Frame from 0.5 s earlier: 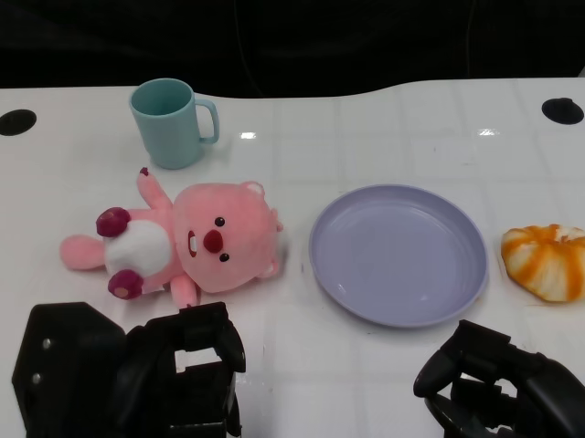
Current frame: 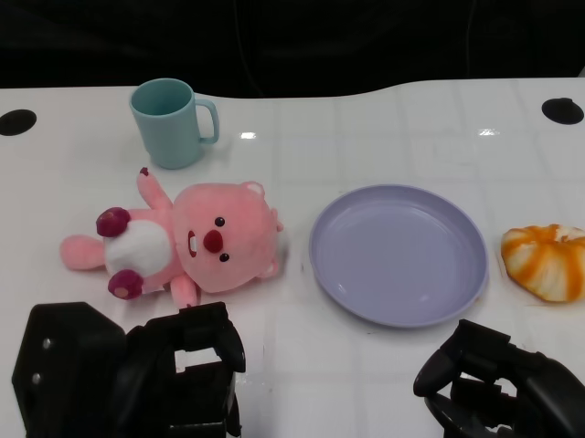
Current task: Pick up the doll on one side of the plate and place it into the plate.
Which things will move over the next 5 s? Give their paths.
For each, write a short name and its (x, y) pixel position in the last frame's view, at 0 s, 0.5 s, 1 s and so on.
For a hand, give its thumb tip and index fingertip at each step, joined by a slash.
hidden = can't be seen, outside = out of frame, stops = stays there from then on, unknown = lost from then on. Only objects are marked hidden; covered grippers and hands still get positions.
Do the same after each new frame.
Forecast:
pink plush doll: (186, 241) (186, 241) (186, 241) (186, 241) (186, 241) (186, 241) (185, 240) (185, 235) (185, 230) (180, 230) (183, 240)
left robot hand: (231, 376)/(242, 369) (234, 362)/(250, 349) (237, 348)/(257, 330) (240, 326)/(253, 272) (228, 305)/(228, 200) (190, 274)/(196, 155) (167, 281)/(176, 172) (159, 279)/(167, 191) (164, 266)/(170, 202) (161, 265)/(167, 207) (160, 273)/(170, 206)
right robot hand: (427, 399)/(417, 391) (426, 397)/(416, 390) (424, 395)/(415, 389) (422, 396)/(413, 390) (420, 398)/(409, 392) (424, 400)/(414, 393) (425, 404)/(415, 397) (425, 410)/(415, 403) (425, 414)/(415, 406) (424, 416)/(414, 409) (419, 420)/(409, 412)

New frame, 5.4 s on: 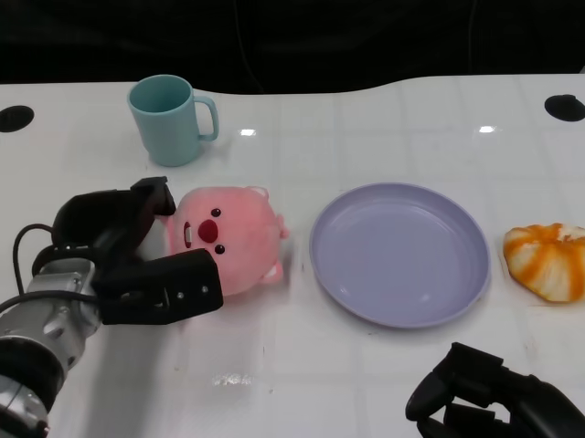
pink plush doll: (186, 245) (224, 224) (262, 203) (348, 206) (390, 223) (396, 233) (386, 239) stops
left robot hand: (162, 277)/(173, 209) (197, 259)/(211, 185) (233, 240)/(250, 162) (321, 242)/(336, 161) (357, 252)/(373, 179) (362, 254)/(387, 171) (353, 253)/(383, 139) (339, 244)/(362, 146) (304, 231)/(336, 184) (265, 304)/(283, 276) (241, 348)/(250, 331)
right robot hand: (419, 422)/(409, 416) (423, 422)/(413, 416) (428, 422)/(418, 415) (416, 426)/(406, 420) (398, 435)/(388, 427) (396, 436)/(386, 428) (402, 432)/(392, 425) (405, 430)/(395, 423) (407, 428)/(397, 421) stops

